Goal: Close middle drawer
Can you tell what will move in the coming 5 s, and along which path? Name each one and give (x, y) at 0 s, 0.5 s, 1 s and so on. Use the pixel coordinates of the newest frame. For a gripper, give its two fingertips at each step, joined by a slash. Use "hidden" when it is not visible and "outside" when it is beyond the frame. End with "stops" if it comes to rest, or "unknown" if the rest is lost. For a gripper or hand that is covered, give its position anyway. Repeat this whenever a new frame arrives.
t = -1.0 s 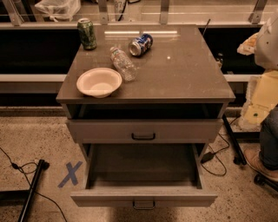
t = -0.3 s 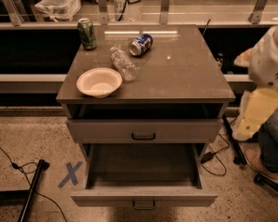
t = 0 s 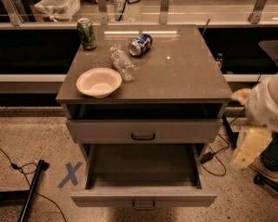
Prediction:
robot gripper: (232, 96)/(235, 166) (224, 105)/(228, 171) (216, 118)/(218, 182) (209, 133)/(207, 195) (207, 138)/(204, 199) (197, 158)/(197, 204) (187, 182)/(188, 203) (184, 197)/(183, 200) (181, 199)/(181, 202) (174, 208)/(173, 212) (169, 210)/(169, 214)

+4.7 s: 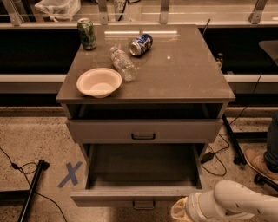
gray drawer with black handle: (144, 175) (144, 175) (144, 174) (144, 173) (144, 168) (144, 163) (143, 157) (143, 152) (143, 147) (143, 145) (143, 144)
robot gripper: (172, 211)/(172, 215) (168, 210)/(168, 214) (166, 208)/(166, 211) (164, 205)/(164, 209) (163, 199)/(163, 202) (161, 191)/(161, 195) (160, 183)/(160, 187) (161, 177)/(161, 180) (161, 170)/(161, 173) stops

